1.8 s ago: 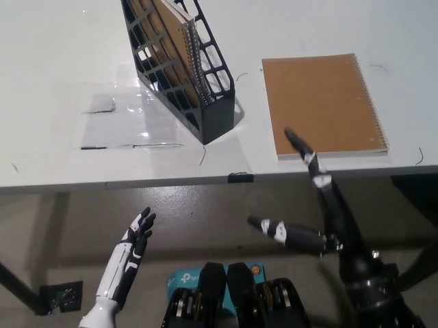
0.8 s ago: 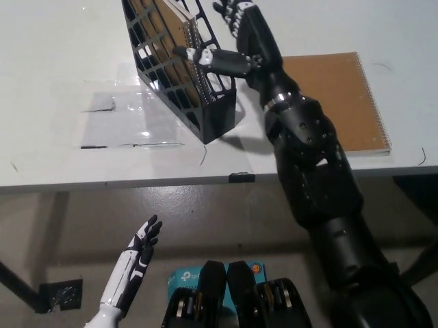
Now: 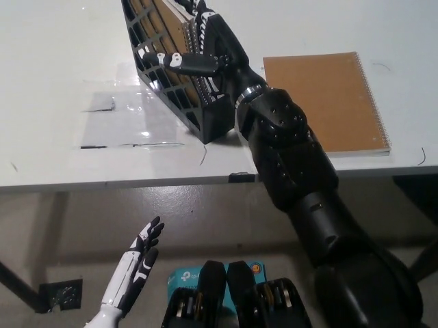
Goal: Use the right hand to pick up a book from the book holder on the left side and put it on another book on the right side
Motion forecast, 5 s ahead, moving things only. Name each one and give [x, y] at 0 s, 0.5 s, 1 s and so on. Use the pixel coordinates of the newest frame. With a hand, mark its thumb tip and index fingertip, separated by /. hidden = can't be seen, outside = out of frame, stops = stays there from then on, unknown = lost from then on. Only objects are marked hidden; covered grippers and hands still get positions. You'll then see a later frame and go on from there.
brown spiral notebook: [172, 42] [172, 42] [172, 42] [172, 42] [172, 42] [171, 42] [170, 40] [173, 35] [177, 20] [190, 2] [257, 0]
left robot hand: [155, 249]/[159, 217] [155, 249]/[159, 217] [155, 245]/[159, 213] [156, 245]/[159, 212] [156, 243]/[159, 210] [157, 242]/[160, 209] [157, 239]/[160, 207] [158, 237]/[161, 204] [158, 236]/[161, 203] stops
right robot hand: [143, 57]/[178, 0] [147, 55]/[179, 0] [142, 42]/[178, 0] [142, 45]/[177, 0] [149, 59]/[181, 0] [158, 47]/[184, 3] [176, 34]/[197, 5] [192, 19]/[212, 1] [214, 1]/[231, 0] [244, 0]/[261, 0] [320, 0]/[335, 0]

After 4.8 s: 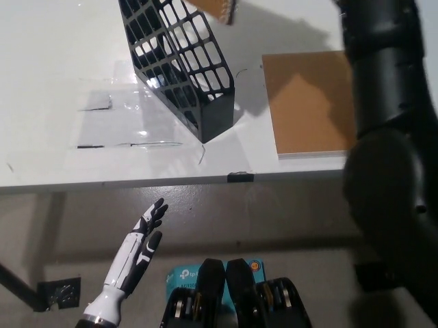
brown spiral notebook: [207, 0] [333, 0] [337, 12] [331, 47] [334, 64] [349, 88] [348, 87] [341, 87] [345, 92] [335, 118] [335, 118]
right robot hand: [277, 0]/[294, 0] [383, 0]/[397, 0] [380, 0]/[390, 0] [365, 0]/[376, 0] [363, 0]/[376, 0] [366, 5]/[379, 0] [364, 4]/[378, 0] [360, 5]/[373, 1] [368, 11]/[380, 7] [382, 20]/[398, 12] [373, 1]/[393, 0]

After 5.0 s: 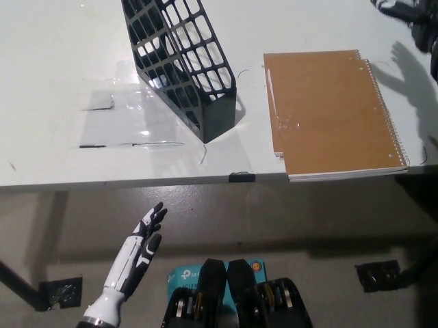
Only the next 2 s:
left robot hand: [159, 234]/[162, 203] [162, 219]/[164, 188] [164, 211]/[166, 181] [166, 198]/[168, 169] [168, 187]/[170, 158]
right robot hand: [373, 1]/[393, 0] [387, 0]/[414, 0] [340, 96]/[383, 41] [319, 159]/[366, 89] [317, 156]/[370, 71]

